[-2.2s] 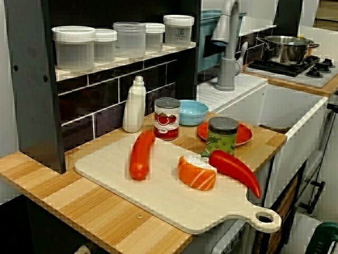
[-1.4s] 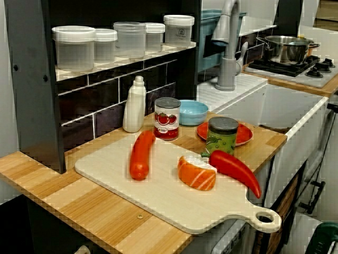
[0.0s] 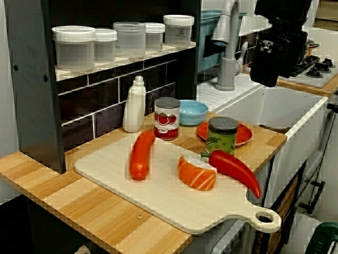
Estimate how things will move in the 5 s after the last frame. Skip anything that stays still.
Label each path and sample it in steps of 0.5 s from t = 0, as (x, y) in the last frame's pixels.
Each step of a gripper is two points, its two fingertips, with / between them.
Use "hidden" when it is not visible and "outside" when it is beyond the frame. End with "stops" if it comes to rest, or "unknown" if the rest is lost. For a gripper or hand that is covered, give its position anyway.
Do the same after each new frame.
black robot gripper: (262, 84)/(283, 76) (224, 77)/(249, 68) (212, 84)/(235, 76) (206, 95)/(227, 87) (202, 108)/(222, 99) (201, 122)/(221, 112) (198, 139)/(217, 128) (194, 156)/(212, 145) (190, 164)/(208, 153) (187, 170)/(206, 159) (185, 176)/(204, 164)

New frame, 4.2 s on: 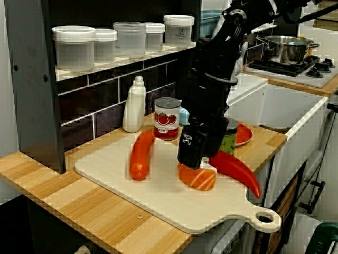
orange salmon sushi: (197, 173) (193, 174) (189, 174) (185, 175) (182, 175) (179, 176) (176, 177) (169, 173) (160, 166) (144, 162) (126, 163)
black robot gripper: (188, 166)/(207, 156) (186, 173)/(205, 161) (185, 179)/(203, 166) (183, 186)/(201, 170) (181, 188)/(198, 173) (179, 189)/(196, 174) (177, 191)/(193, 176) (169, 186)/(186, 173) (157, 179)/(177, 166) (140, 175)/(161, 163) (120, 176)/(143, 164)

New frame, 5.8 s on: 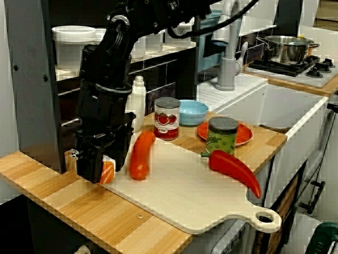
orange salmon sushi: (96, 168) (89, 175) (85, 181) (86, 186) (86, 191) stops
black robot gripper: (88, 180)/(114, 169) (80, 187)/(107, 175) (76, 189)/(103, 177) (77, 184)/(105, 171) (78, 180)/(107, 165) (83, 171)/(113, 157) (91, 161)/(122, 147) (103, 156)/(135, 144) (114, 152)/(148, 141) (123, 149)/(159, 140) (132, 147)/(167, 140)

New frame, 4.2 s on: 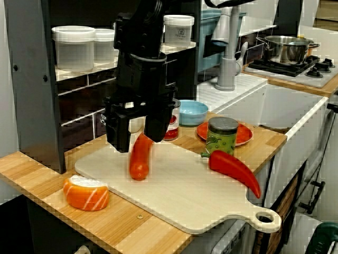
black robot gripper: (118, 150)/(154, 140) (127, 148)/(162, 140) (135, 146)/(170, 140) (144, 144)/(178, 139) (139, 144)/(174, 141) (132, 144)/(165, 144) (128, 150)/(162, 150) (126, 156)/(159, 156) (125, 159)/(156, 158) (125, 156)/(152, 154) (125, 153)/(148, 149)

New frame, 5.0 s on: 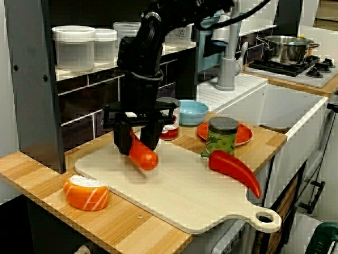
red-orange sausage: (139, 149) (155, 141) (171, 132) (193, 124) (219, 117) (235, 108) (244, 96) (240, 85) (227, 80) (213, 76) (213, 81)
black robot gripper: (125, 153)/(148, 149) (140, 144)/(164, 140) (155, 135)/(180, 132) (178, 127)/(203, 124) (206, 120)/(230, 117) (222, 110)/(246, 109) (232, 98)/(255, 98) (229, 85)/(251, 85) (216, 81)/(237, 80) (203, 77)/(224, 76) (203, 83)/(223, 82)

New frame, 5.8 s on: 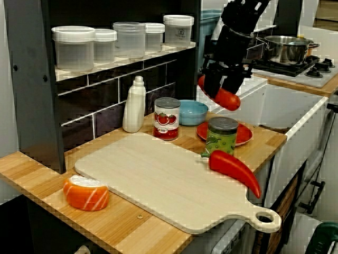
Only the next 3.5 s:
red-orange sausage: (218, 94) (213, 95) (209, 98) (204, 101) (201, 103) (198, 105) (196, 106) (196, 106)
black robot gripper: (210, 97)/(228, 96) (204, 98)/(222, 97) (200, 100)/(217, 99) (196, 102)/(213, 101) (193, 103)/(212, 102) (193, 101)/(214, 100) (192, 100)/(217, 99) (196, 93)/(222, 90)

